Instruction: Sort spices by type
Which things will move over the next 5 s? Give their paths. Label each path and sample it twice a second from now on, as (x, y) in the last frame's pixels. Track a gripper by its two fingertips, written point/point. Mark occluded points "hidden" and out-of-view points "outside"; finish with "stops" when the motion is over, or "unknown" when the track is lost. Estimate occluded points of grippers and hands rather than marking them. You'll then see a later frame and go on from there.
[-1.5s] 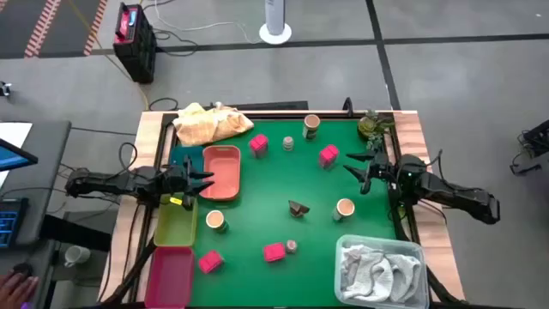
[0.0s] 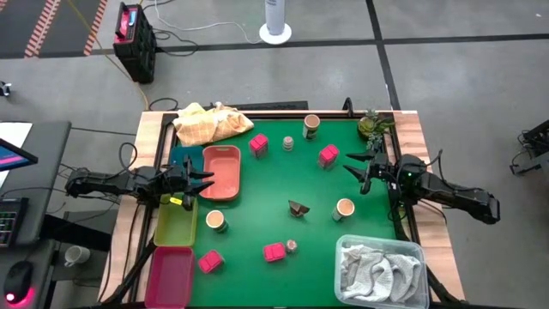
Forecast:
robot's left gripper: (214, 177)/(215, 184) (214, 177)/(215, 184) (214, 177)/(215, 184) (214, 176)/(214, 182) (213, 174)/(213, 180) (210, 168)/(210, 175) (211, 170)/(212, 176) (210, 165)/(211, 170) (208, 163)/(210, 168) (212, 165)/(214, 171) (212, 166)/(215, 175)
robot's right gripper: (343, 165)/(346, 155) (343, 165)/(346, 155) (343, 165)/(346, 155) (343, 165)/(346, 155) (343, 165)/(346, 155) (343, 165)/(346, 155) (343, 165)/(346, 155) (345, 161)/(346, 155) (340, 159)/(342, 152) (316, 166)/(320, 156) (315, 167)/(317, 153)

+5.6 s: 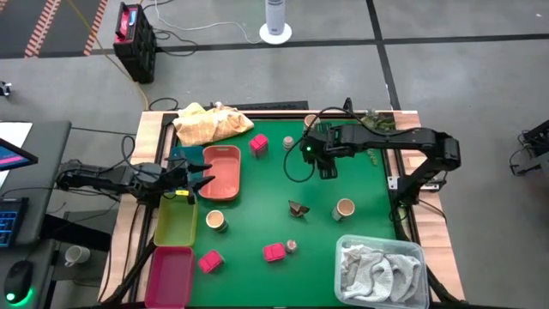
spice box with pink lid: hidden hidden (330, 155) (331, 154) hidden hidden (320, 165) stops
robot's right gripper: (318, 160)/(317, 146) (328, 167)/(321, 148) (334, 161)/(329, 146) (329, 162)/(327, 154) (319, 174)/(316, 161) (322, 169)/(321, 156) (324, 169)/(323, 156) (321, 169)/(319, 156) (321, 172)/(319, 159) (321, 172)/(318, 159) (303, 175)/(300, 161)

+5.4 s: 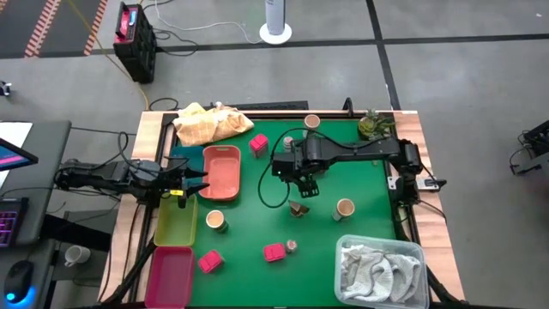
spice box with pink lid: (319, 165) (319, 165) (319, 166) (318, 166) hidden (259, 152) (256, 162) (255, 163) (251, 162) (236, 159) (226, 158)
robot's left gripper: (209, 175)/(210, 184) (209, 175)/(210, 184) (208, 175)/(210, 184) (208, 175)/(210, 185) (209, 171)/(211, 181) (227, 167)/(229, 179) (250, 159)/(254, 175) (255, 157)/(258, 170) (251, 159)/(253, 169) (224, 159)/(228, 168) (220, 159)/(224, 167)
robot's right gripper: (303, 181)/(299, 160) (315, 174)/(313, 155) (323, 171)/(320, 153) (325, 172)/(322, 160) (308, 160)/(307, 148) (271, 161)/(271, 147) (263, 173)/(264, 159) (263, 175)/(263, 160) (261, 173)/(260, 157) (266, 164)/(265, 148) (265, 158)/(265, 143)

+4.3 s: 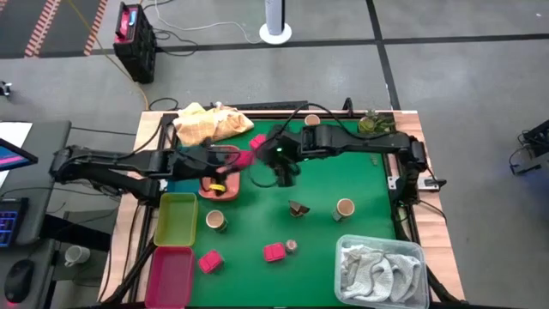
spice box with pink lid: (243, 160) (226, 158) (226, 159) (224, 159) (223, 159) (223, 159) (225, 161) (228, 163) (229, 164) stops
robot's left gripper: (234, 158)/(237, 168) (219, 159)/(224, 167) (220, 159)/(224, 167) (226, 159)/(229, 168) (219, 157)/(224, 164) (219, 160)/(225, 167) (221, 164)/(228, 173) (224, 160)/(231, 169) (226, 152)/(233, 163) (233, 153)/(239, 164) (233, 155)/(238, 167)
robot's right gripper: (269, 167)/(268, 151) (265, 159)/(265, 144) (266, 158)/(266, 143) (268, 169)/(268, 154) (272, 174)/(273, 160) (268, 180)/(268, 165) stops

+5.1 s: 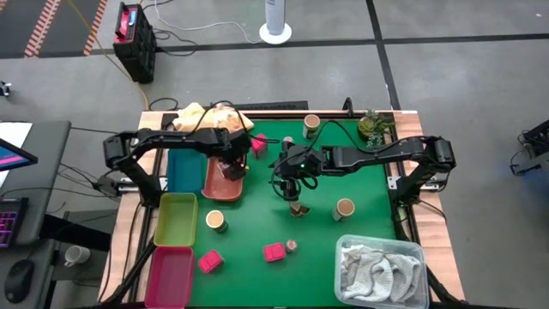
robot's left gripper: (233, 155)/(238, 166) (236, 155)/(239, 163) (232, 156)/(237, 165) (230, 153)/(235, 162) (231, 153)/(236, 162) (231, 158)/(237, 169) (235, 150)/(240, 163) (233, 154)/(238, 167) (232, 165)/(236, 179) stops
robot's right gripper: (269, 183)/(269, 168) (268, 187)/(268, 172) (268, 188)/(268, 173) (267, 188)/(267, 173) (268, 188)/(267, 173) (268, 188)/(267, 173) (268, 188)/(267, 173) (267, 171)/(268, 157) (291, 209)/(293, 194) (305, 212)/(309, 198) (304, 211)/(306, 204)

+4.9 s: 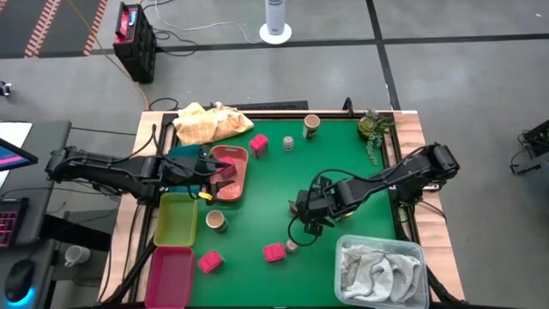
brown spice packet: (298, 209) (285, 201) (270, 185) (269, 179) (261, 177) (254, 175) (243, 172) (216, 170) (192, 167) (191, 171) (192, 174)
robot's left gripper: (232, 166)/(235, 180) (242, 180)/(242, 194) (250, 166)/(252, 183) (263, 165)/(266, 184) (259, 155)/(265, 173) (261, 161)/(262, 165) (250, 170)/(250, 170) (218, 158)/(218, 158) (200, 154)/(200, 154) (193, 155)/(193, 155) (193, 160)/(193, 160)
robot's right gripper: (305, 213)/(307, 203) (295, 195)/(295, 195) (279, 174)/(279, 173) (273, 166)/(273, 166) (270, 163)/(270, 163) (267, 168)/(267, 166) (266, 173)/(267, 162) (266, 181)/(267, 167) (266, 181)/(267, 167) (267, 190)/(267, 176) (267, 199)/(268, 185)

